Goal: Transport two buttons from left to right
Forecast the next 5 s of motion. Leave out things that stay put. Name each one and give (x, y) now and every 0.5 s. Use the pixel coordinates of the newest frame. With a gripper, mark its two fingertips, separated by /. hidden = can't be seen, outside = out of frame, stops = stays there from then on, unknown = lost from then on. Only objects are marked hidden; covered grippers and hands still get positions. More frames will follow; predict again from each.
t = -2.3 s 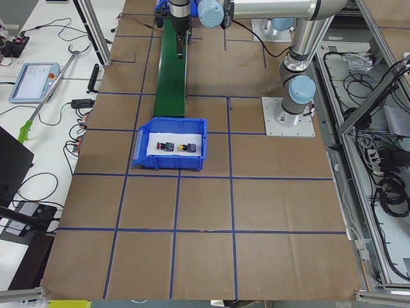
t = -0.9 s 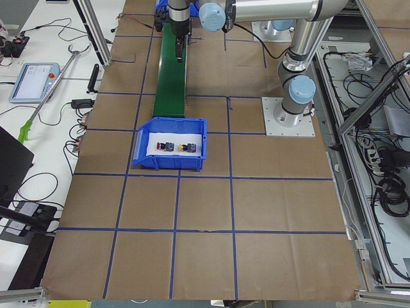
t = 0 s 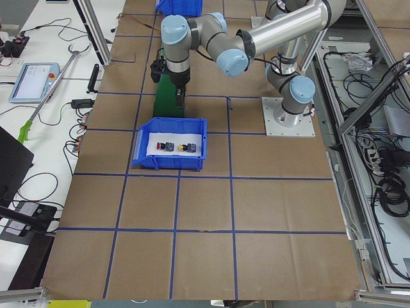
yellow push button: (188, 148) (188, 148) (188, 148) (188, 148) (188, 148) (187, 147) (184, 145) (177, 129) (169, 113) (163, 96) (164, 76)
robot's left gripper: (184, 118)/(185, 100) (185, 132)/(186, 114) (184, 143)/(186, 126) (186, 151)/(187, 134) (189, 155)/(190, 139) (188, 153)/(189, 143) (185, 149)/(186, 142) (182, 139)/(182, 132) (171, 123)/(173, 116) (163, 95)/(166, 89) (166, 80)/(168, 74)

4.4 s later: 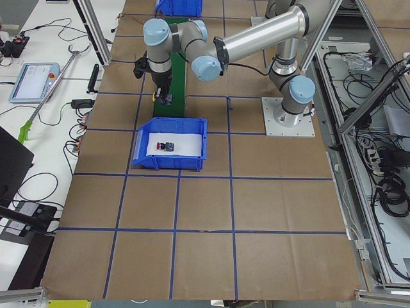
yellow push button: (163, 98) (164, 78) (165, 82) (166, 87) (167, 87) (168, 86) (168, 85) hidden hidden hidden hidden
robot's left gripper: (163, 98)/(166, 92) (165, 80)/(168, 74) (167, 87)/(169, 82) (168, 94)/(170, 88) (167, 93)/(170, 81) (169, 77)/(172, 64) (174, 67)/(177, 54) (172, 76)/(175, 63) (170, 102)/(174, 86) (169, 122)/(173, 105) (161, 139)/(165, 122)

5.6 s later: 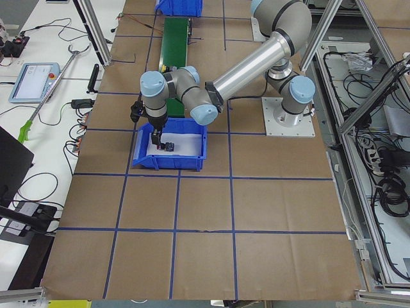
yellow push button: (169, 69) (169, 66) (169, 64) (170, 61) (170, 59) (170, 57) hidden hidden hidden hidden hidden
red push button: (165, 146) (165, 146) (165, 146) (165, 146) (165, 146) (165, 145) (165, 136) (165, 120) (165, 103) (167, 90) (168, 79)
robot's left gripper: (159, 143)/(163, 127) (158, 146)/(162, 129) (156, 151)/(160, 135) (161, 152)/(165, 136) (165, 152)/(168, 138) (166, 150)/(167, 143) (166, 142)/(167, 135) (170, 125)/(172, 117) (169, 111)/(169, 104) (167, 83)/(167, 76) (171, 79)/(170, 73)

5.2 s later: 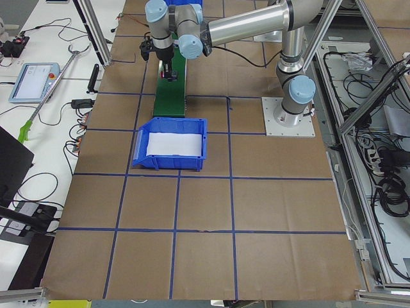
red push button: (169, 75) (169, 83) (169, 91) (169, 91) (170, 88) (170, 85) (170, 82) (171, 79) (171, 76) (171, 73) (172, 71)
robot's left gripper: (171, 81)/(171, 75) (170, 93)/(170, 87) (171, 98)/(170, 92) (171, 90)/(170, 77) (179, 72)/(177, 59) (185, 61)/(184, 48) stops
robot's right gripper: outside (190, 1)/outside (178, 12)/(181, 3) (169, 20)/(171, 13) (170, 29)/(172, 21) (173, 33)/(175, 25) (175, 33)/(176, 29) (172, 20)/(173, 16) outside outside outside

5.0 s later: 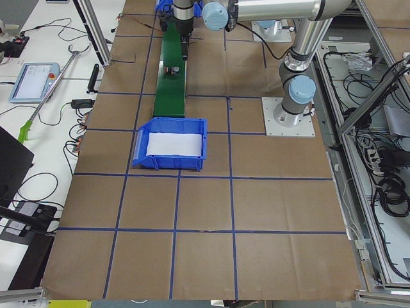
red push button: (172, 71) (172, 68) (172, 65) (172, 63) (173, 60) (173, 57) (173, 55) (173, 53) (174, 51) (174, 48) (174, 46)
robot's right gripper: outside outside (190, 3)/(191, 0) (190, 2)/outside outside outside outside outside (178, 1)/outside (179, 7)/outside (178, 12)/(181, 2)

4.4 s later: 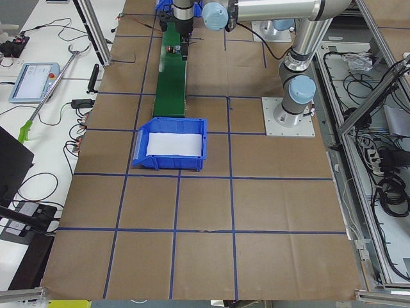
red push button: (174, 49) (174, 46) (174, 43) (174, 40) (175, 38) (175, 35) (175, 33) (175, 31) (176, 30) hidden hidden
robot's right gripper: (179, 6)/outside (179, 12)/(181, 2) (174, 14)/(177, 4) (175, 18)/(177, 9) (177, 22)/(179, 13) (178, 26)/(179, 18) (174, 32)/(176, 23) (176, 34)/(177, 26) (179, 33)/(180, 26) (178, 16)/(178, 12) outside

